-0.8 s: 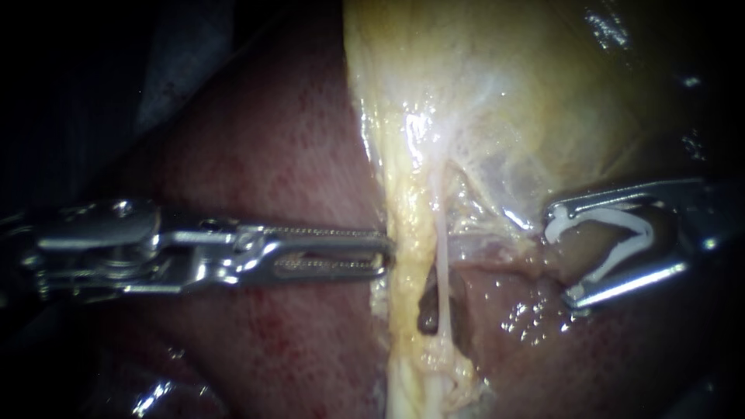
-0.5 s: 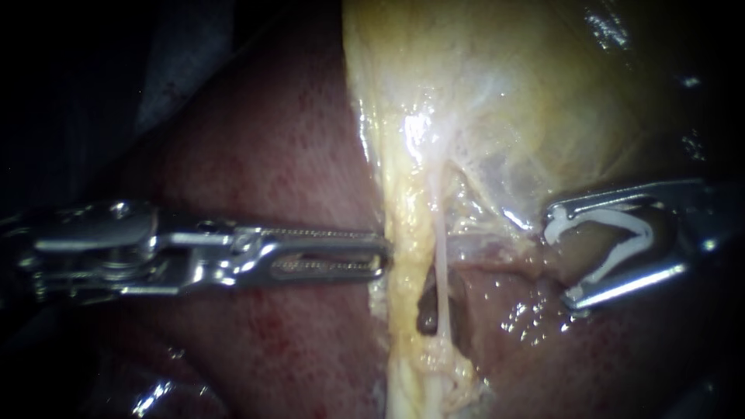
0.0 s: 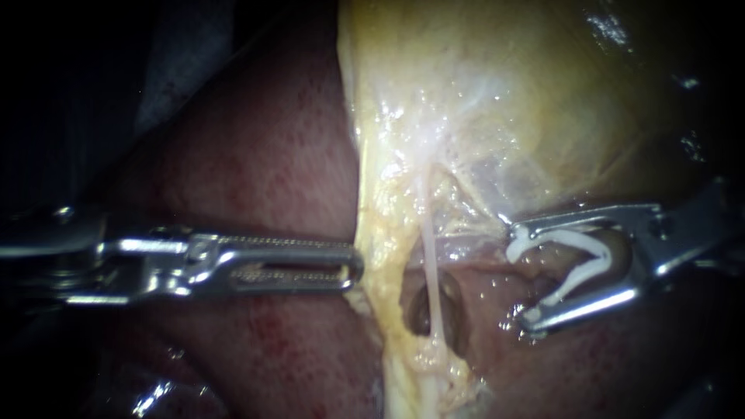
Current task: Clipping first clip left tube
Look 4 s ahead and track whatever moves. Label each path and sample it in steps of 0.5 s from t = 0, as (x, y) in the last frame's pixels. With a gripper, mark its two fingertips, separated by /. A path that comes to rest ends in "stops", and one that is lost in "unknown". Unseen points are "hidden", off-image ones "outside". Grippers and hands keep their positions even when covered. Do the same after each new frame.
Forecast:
white surgical clip: (559, 271) (498, 312) (451, 342) (431, 346) (417, 349) (397, 363) (383, 364) (369, 366) (360, 368)
thick yellowish tube: (387, 298) (380, 299) (375, 301) (373, 303) (370, 304) (365, 306) stops
left gripper: (361, 261)/(357, 275) (354, 267)/(353, 282) stops
right gripper: (511, 230)/(519, 332) (453, 274)/(459, 370) (408, 307)/(414, 395) (392, 311)/(396, 395) (384, 312)/(378, 396) (365, 329)/(358, 409) (347, 333)/(346, 409) (330, 338)/(335, 409) (320, 356)/(325, 399)

